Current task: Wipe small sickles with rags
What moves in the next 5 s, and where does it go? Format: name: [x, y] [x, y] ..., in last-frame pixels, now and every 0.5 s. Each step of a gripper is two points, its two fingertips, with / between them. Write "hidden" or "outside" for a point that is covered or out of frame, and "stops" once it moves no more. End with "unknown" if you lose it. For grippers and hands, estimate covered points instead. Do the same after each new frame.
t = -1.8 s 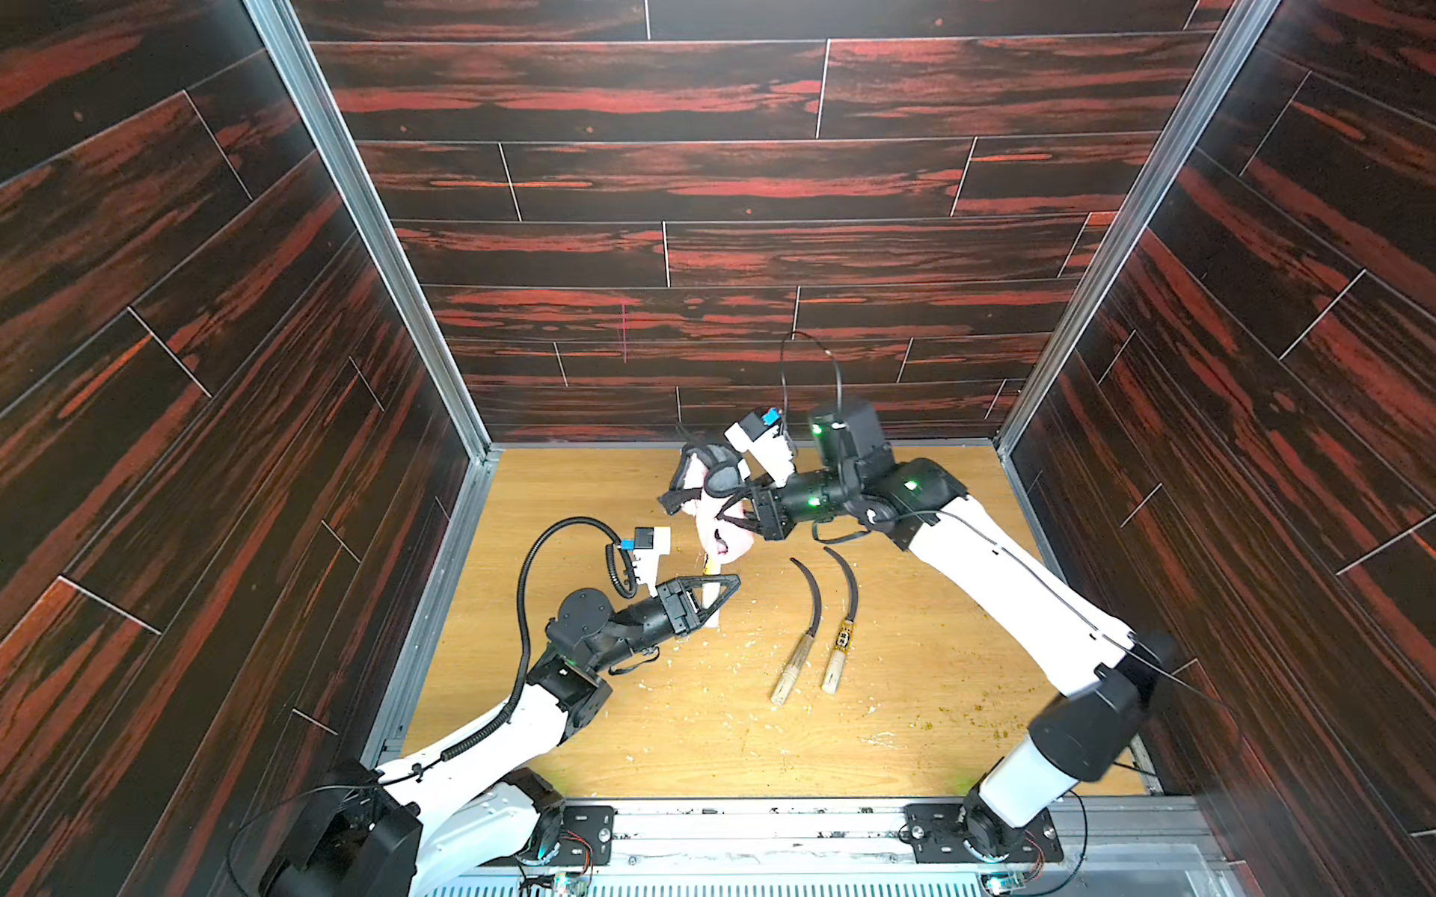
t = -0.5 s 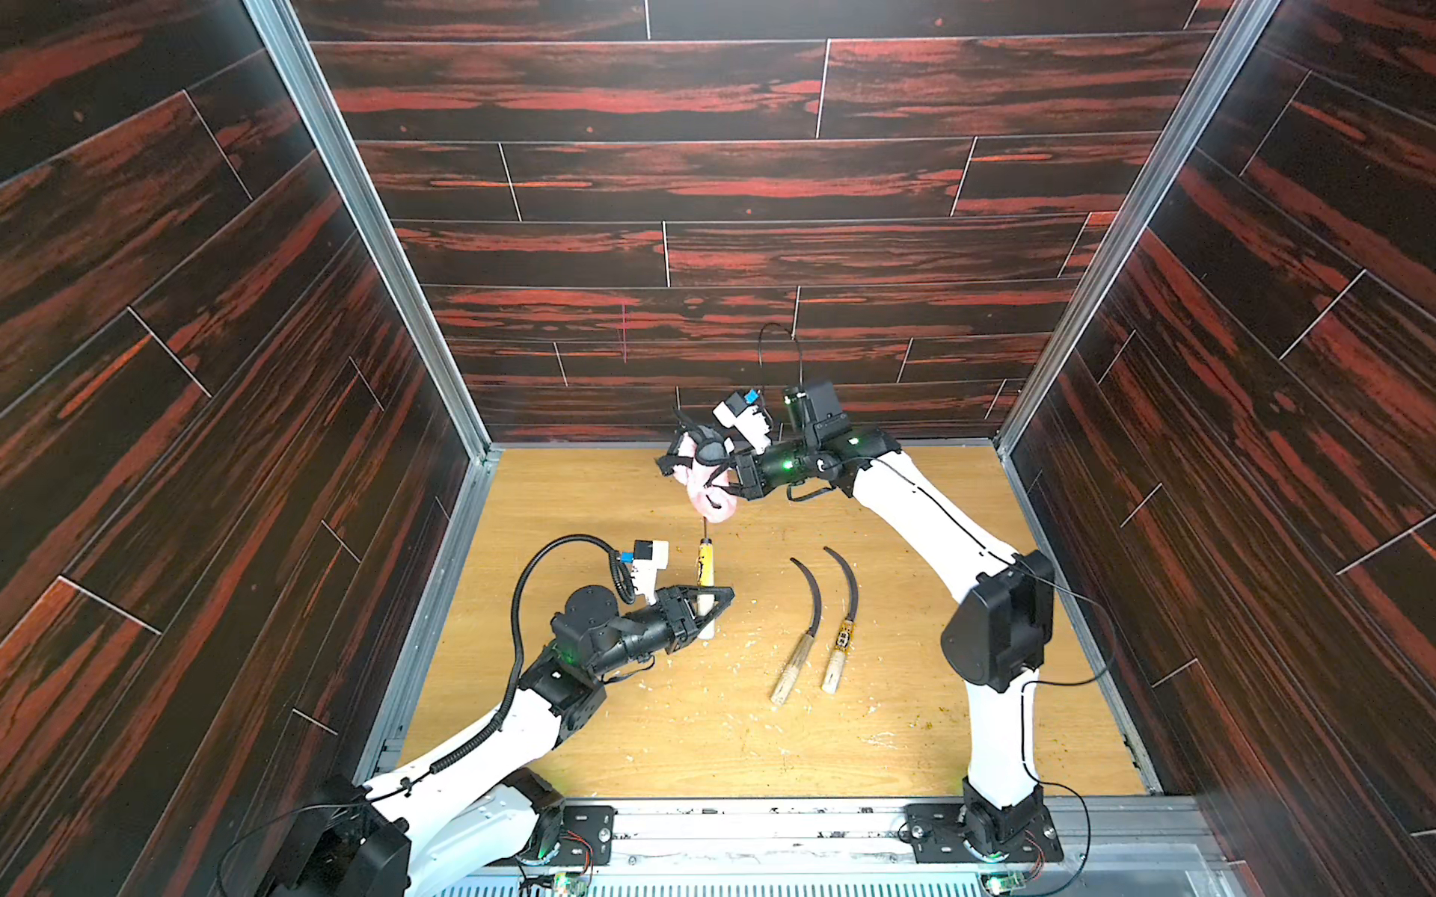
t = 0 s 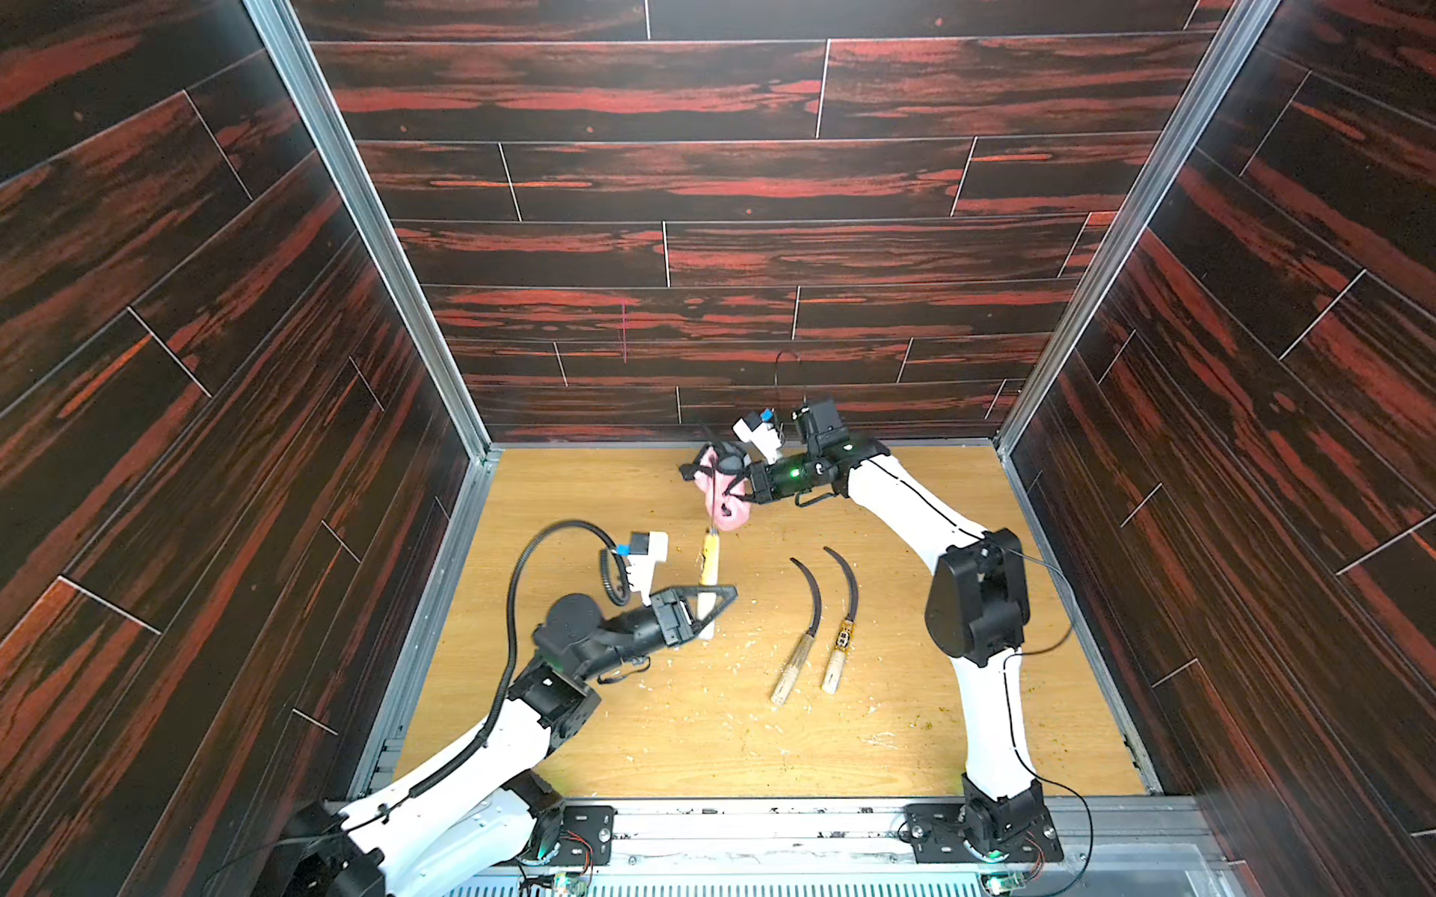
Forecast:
small sickle with yellow-labelled wooden handle: [709, 565] [691, 552] [696, 547] [709, 547] [717, 544] [723, 548] [733, 565] [731, 573] [731, 572] [742, 570] [740, 564]
pink rag with black trim: [720, 482] [758, 540] [758, 493] [727, 482] [709, 457] [701, 442] [708, 452] [734, 494] [759, 520] [766, 499] [749, 496]
left gripper: [736, 592]/[731, 585] [722, 581]/[716, 574] [727, 574]/[720, 567] [740, 576]/[734, 570] [753, 570]/[745, 563] [761, 575]/[753, 569] [768, 597]/[762, 590] [766, 610]/[760, 603] [766, 611]/[759, 604] [776, 606]/[769, 599] [774, 597]/[767, 590]
right gripper: [727, 493]/[734, 475] [763, 549]/[767, 531] [763, 509]/[774, 491] [736, 505]/[745, 487] [715, 476]/[726, 458] [707, 455]/[718, 437] [714, 461]/[723, 443] [737, 503]/[745, 486] [763, 532]/[771, 514] [772, 520]/[784, 502] [753, 520]/[765, 501]

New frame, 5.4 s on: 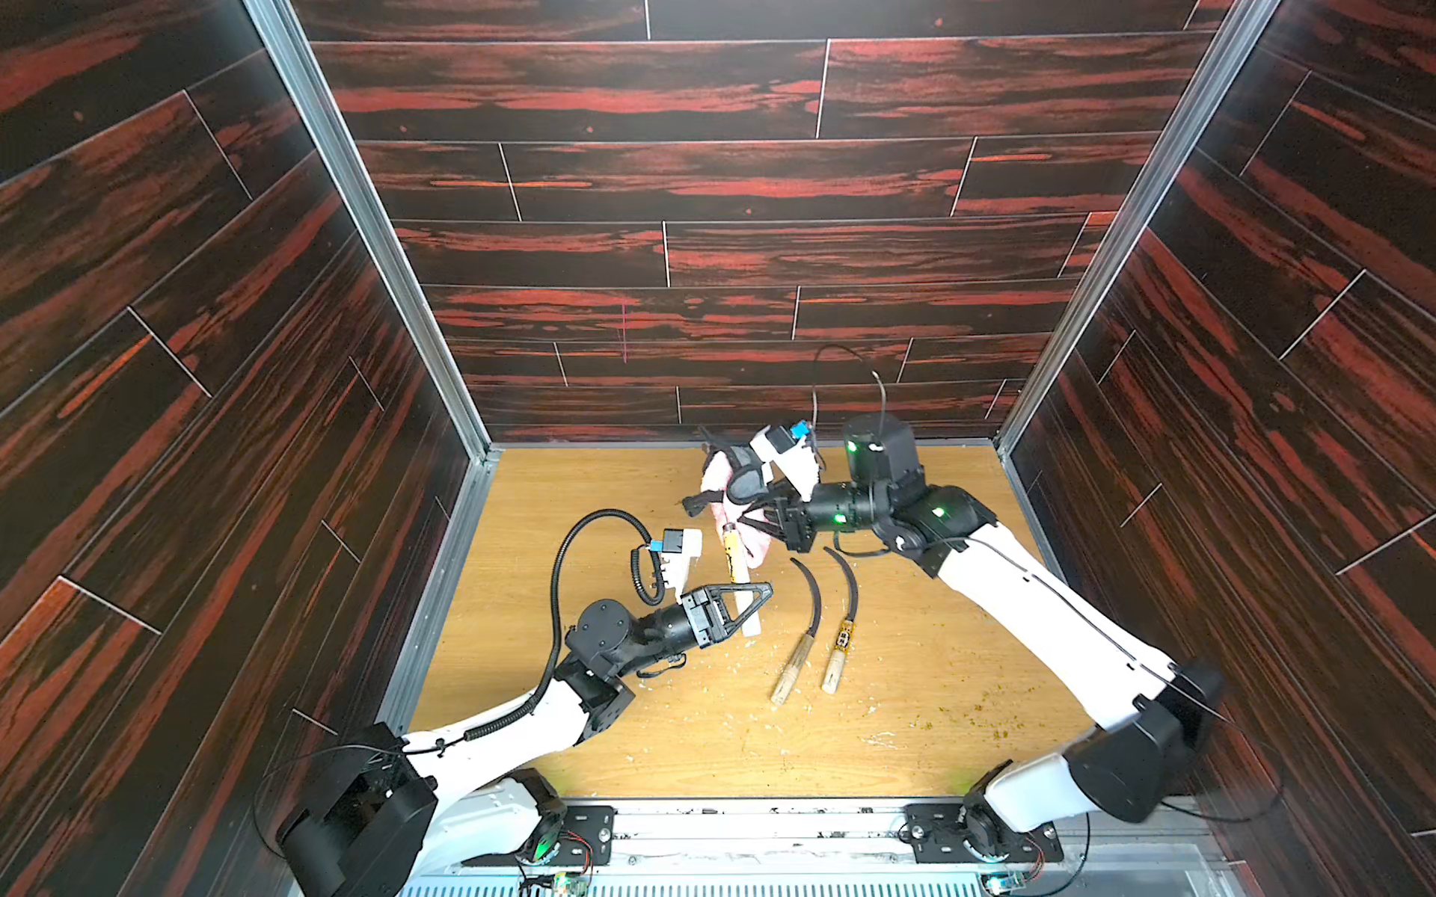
small sickle with yellow-labelled wooden handle: [738, 558] [743, 570] [749, 582] [754, 594] [740, 588] [734, 583] [732, 580] [735, 590] stops
pink rag with black trim: [736, 493] [732, 476] [728, 459] [725, 442] [761, 444] [729, 502] [712, 486] [707, 466] [717, 462] [740, 466] [751, 517]
left gripper: [772, 590]/[765, 583] [776, 605]/[770, 599] [781, 621]/[774, 614] [785, 637]/[779, 630] [776, 630]/[770, 623] [767, 621]/[761, 614] [766, 618]/[759, 612] [764, 636]/[758, 627] [757, 663]/[757, 651] [742, 678]/[752, 662] [718, 681]/[736, 660]
right gripper: [738, 520]/[749, 500] [735, 499]/[746, 480] [732, 478]/[743, 460] [729, 457]/[740, 440] [765, 460]/[779, 444] [736, 525]/[747, 505] [719, 503]/[730, 483] [716, 481]/[727, 462] [725, 475]/[734, 457] [746, 477]/[752, 458] [757, 527]/[762, 506]

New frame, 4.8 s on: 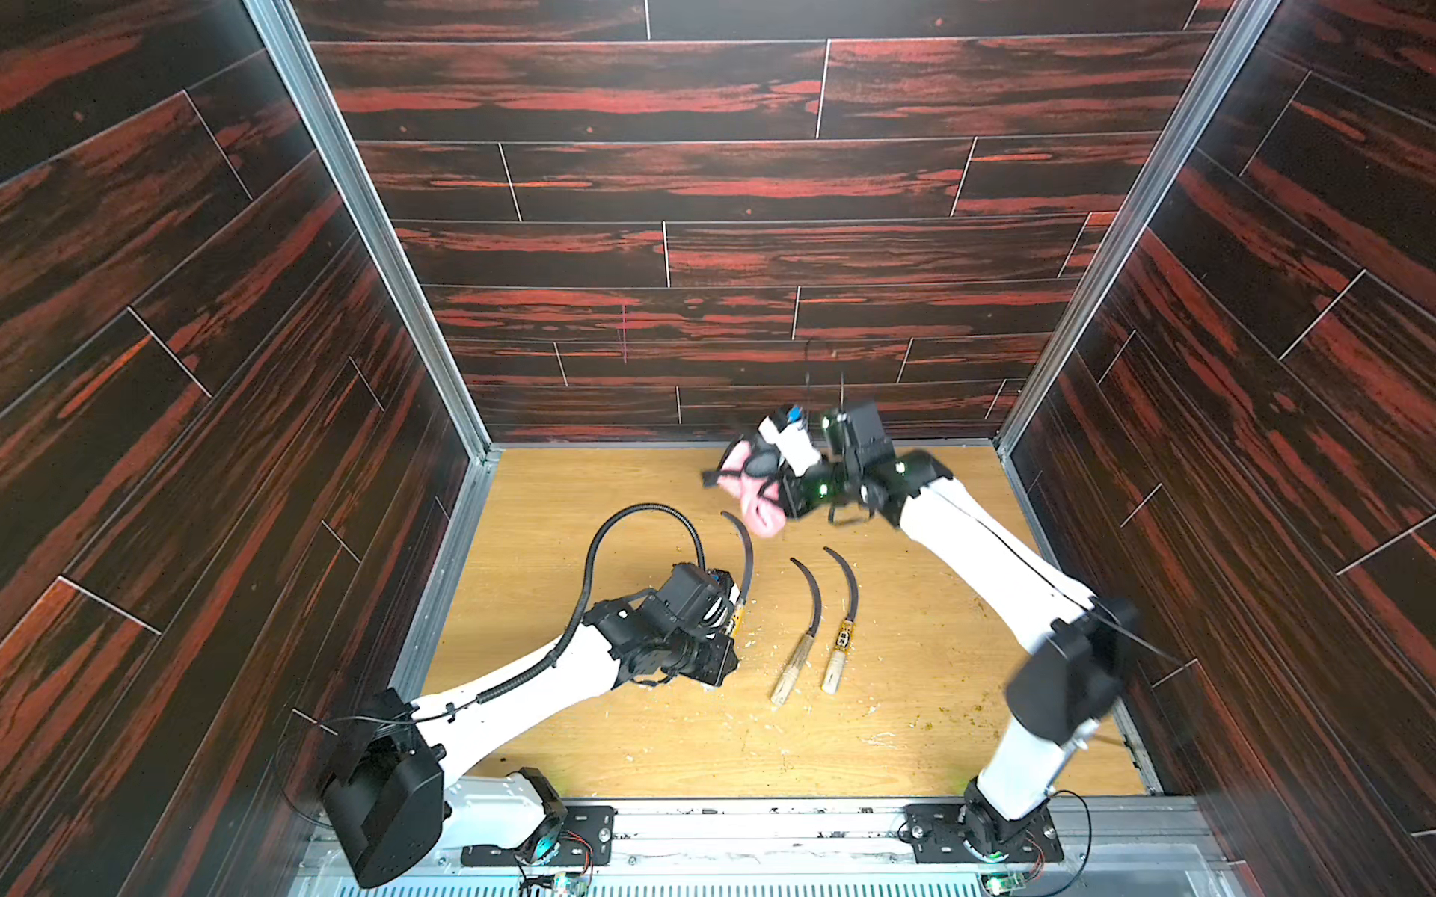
small sickle with yellow-labelled wooden handle: [738, 601] [733, 599] [732, 599] [736, 600] [738, 601] [735, 602] [729, 599] [719, 613] [718, 623] stops
pink rag with black trim: [752, 487] [746, 549] [733, 548] [732, 509] [739, 476] [772, 475] [801, 506] [856, 537] [900, 561] [904, 576] [906, 581]
right gripper: [758, 496]/[763, 475] [754, 560]/[758, 537] [744, 557]/[747, 535] [741, 518]/[744, 497] [745, 482]/[750, 464] [776, 480]/[784, 462] [805, 515]/[814, 496] [860, 542]/[866, 522] [904, 565]/[906, 543] [904, 574]/[909, 552] [897, 576]/[904, 540]

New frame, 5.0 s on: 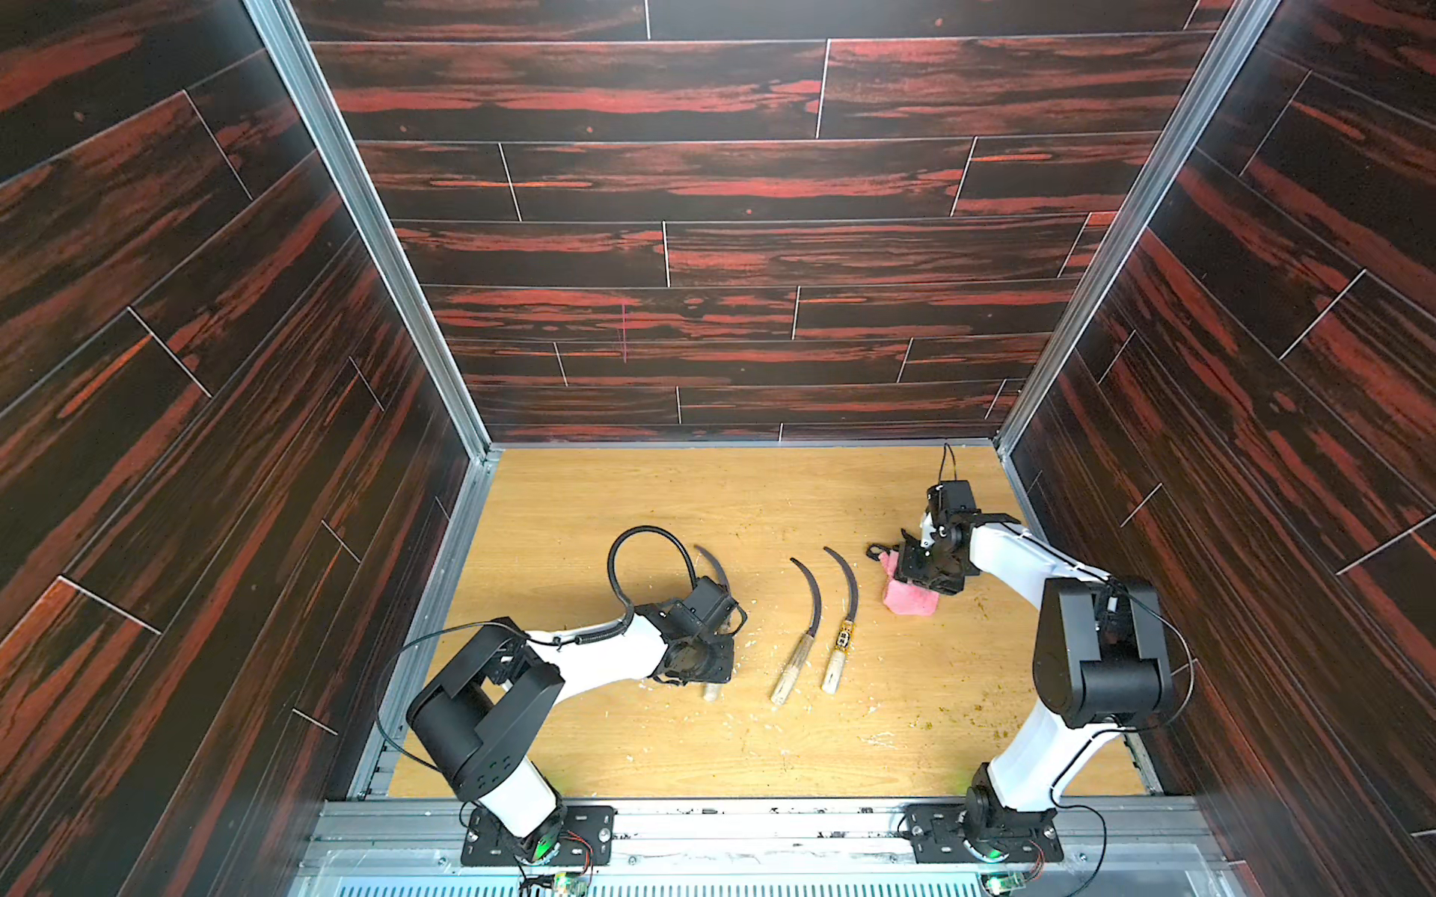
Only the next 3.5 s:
left gripper: [696, 677]/[731, 677] [694, 670]/[729, 668] [692, 662]/[726, 659] [671, 622]/[701, 599] [603, 570]/[634, 559] [563, 571]/[598, 570] [544, 568]/[578, 576] [546, 567]/[580, 576]
right gripper: [897, 576]/[904, 540] [902, 575]/[909, 540] [907, 574]/[914, 540] [914, 576]/[922, 540] [921, 576]/[930, 540] [922, 582]/[931, 548] [926, 589]/[937, 560] [928, 590]/[939, 559]

